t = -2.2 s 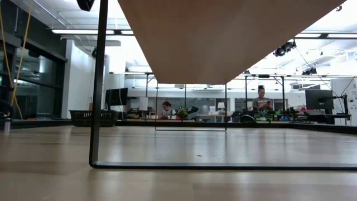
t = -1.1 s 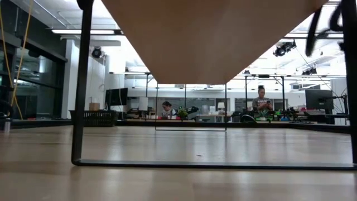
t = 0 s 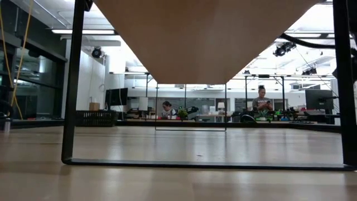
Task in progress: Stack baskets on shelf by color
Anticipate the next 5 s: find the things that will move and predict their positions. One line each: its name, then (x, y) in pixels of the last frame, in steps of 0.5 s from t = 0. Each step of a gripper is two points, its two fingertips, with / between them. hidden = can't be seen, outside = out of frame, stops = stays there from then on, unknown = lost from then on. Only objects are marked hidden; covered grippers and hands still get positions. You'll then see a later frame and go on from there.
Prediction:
left gripper: outside outside outside outside outside outside outside outside outside (97, 80)/(106, 76) (83, 97)/(91, 95)

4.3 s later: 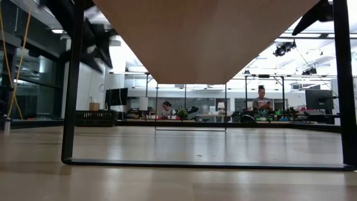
left gripper: (102, 73)/(112, 68) (88, 90)/(97, 87) (75, 107)/(82, 106) (87, 94)/(92, 95) (116, 62)/(120, 63) (139, 37)/(142, 38) outside outside outside outside outside
right gripper: (293, 35)/(278, 27) (291, 36)/(277, 28) (290, 38)/(275, 30) (286, 38)/(272, 30) (282, 36)/(269, 29) (279, 35)/(266, 28) (279, 35)/(265, 28) (278, 36)/(265, 28) (278, 36)/(265, 28) (278, 37)/(265, 29) (279, 39)/(266, 30)

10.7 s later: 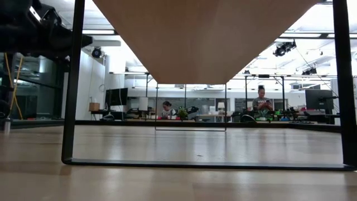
right gripper: outside outside outside (291, 27)/(289, 25) (282, 50)/(281, 47) stops

